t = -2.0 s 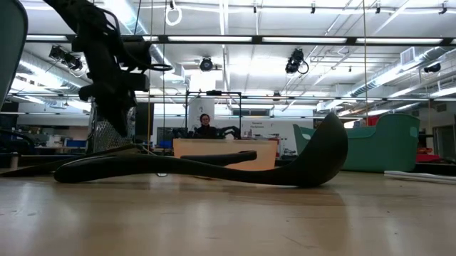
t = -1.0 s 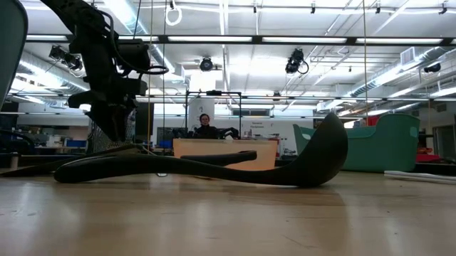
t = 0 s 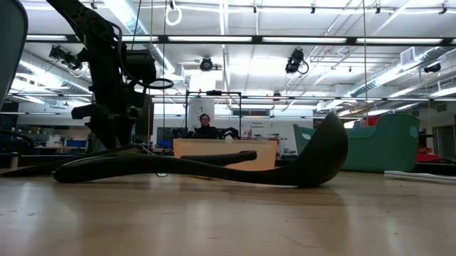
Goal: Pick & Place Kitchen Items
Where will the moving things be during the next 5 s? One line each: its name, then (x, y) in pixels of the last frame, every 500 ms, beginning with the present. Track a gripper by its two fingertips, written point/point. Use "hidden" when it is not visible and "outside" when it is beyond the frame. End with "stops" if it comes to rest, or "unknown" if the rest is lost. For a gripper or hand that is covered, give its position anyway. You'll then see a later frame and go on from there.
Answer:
black slotted spatula: (190, 156) (190, 156) (190, 156) (190, 156) (190, 156) (189, 156) (188, 156) (187, 156) (186, 154) (185, 152) (192, 143)
robot's left gripper: (126, 149)/(113, 152) (126, 149)/(114, 152) (123, 153)/(111, 156) (120, 159)/(108, 162) (118, 159)/(110, 161) (116, 159)/(110, 161) (110, 160)/(105, 161) (112, 158)/(107, 159) (115, 149)/(110, 150) (116, 142)/(111, 143) (123, 123)/(118, 122)

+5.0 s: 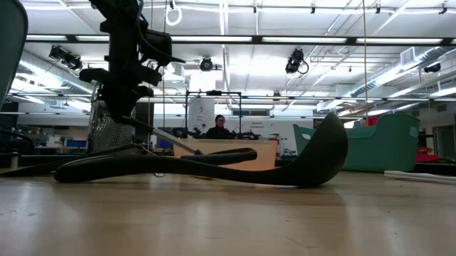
black slotted spatula: (192, 142) (200, 130) (223, 93) (230, 80) (240, 69) (246, 62) (243, 63) stops
robot's left gripper: (123, 122)/(118, 121) (129, 108)/(124, 107) (153, 84)/(149, 83) (160, 76)/(156, 75) (175, 72)/(173, 71) (185, 68)/(184, 67) stops
robot's right gripper: outside outside outside outside outside outside outside outside (266, 13)/(266, 13) (264, 11)/(264, 11) (257, 27)/(257, 26)

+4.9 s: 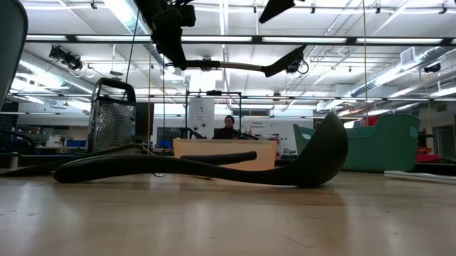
robot's right gripper: (260, 22)/(260, 21) (249, 35)/(249, 32) (245, 44)/(245, 37) (239, 67)/(238, 55) (237, 74)/(237, 62) (237, 74)/(237, 63) (238, 72)/(237, 65) (238, 71)/(237, 66) stops

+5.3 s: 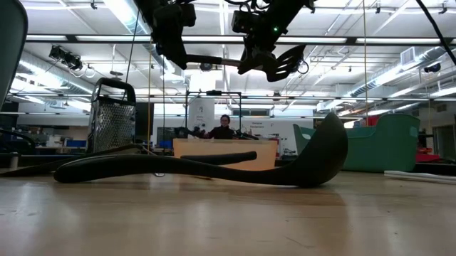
black slotted spatula: (248, 63) (252, 60) (257, 57) (266, 53) (284, 47) (302, 42) (317, 38) (325, 37) (328, 40) (332, 57) (339, 89)
robot's left gripper: (185, 68)/(186, 63) (173, 69)/(174, 64) (171, 58)/(173, 53) (174, 51)/(175, 46) (175, 51)/(177, 45) (176, 50)/(176, 46) (174, 47)/(175, 46) (169, 36)/(169, 36) (162, 25)/(162, 25) stops
robot's right gripper: (239, 72)/(238, 70) (239, 72)/(238, 69) (241, 70)/(240, 67) (251, 60)/(251, 58) (267, 46)/(267, 44) (282, 45)/(283, 44) (295, 45)/(295, 44) (302, 44)/(303, 44) (304, 46)/(305, 45) (307, 62)/(308, 61) (316, 100)/(318, 99)

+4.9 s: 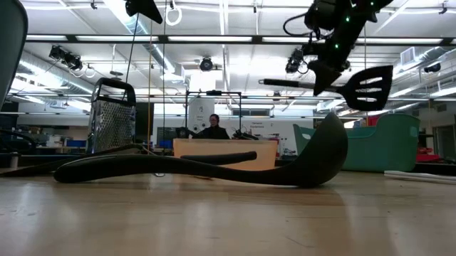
black slotted spatula: (338, 87) (344, 96) (349, 106) (352, 111) (349, 110) (348, 111) (352, 112) (352, 122) (341, 140) (337, 142) (335, 144)
robot's right gripper: (314, 95)/(316, 95) (321, 111)/(323, 110) (328, 120)/(330, 119) (329, 121)/(330, 121) (325, 120)/(326, 119) (320, 119)/(322, 118) (325, 117)/(327, 117) (328, 128)/(330, 128) (327, 128)/(330, 127) (325, 126)/(331, 125) (320, 94)/(326, 94)

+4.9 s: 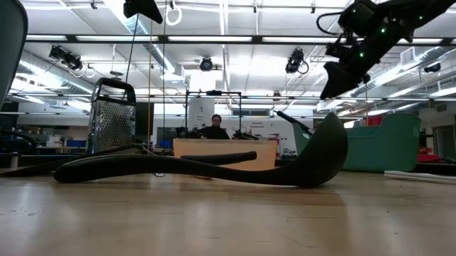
robot's right gripper: (320, 99)/(327, 99) (319, 90)/(324, 91) (316, 70)/(318, 72) (319, 55)/(320, 56) (331, 54)/(331, 54) (346, 43)/(346, 43) (380, 64)/(380, 64) (414, 103)/(414, 103) (427, 138)/(426, 138) stops

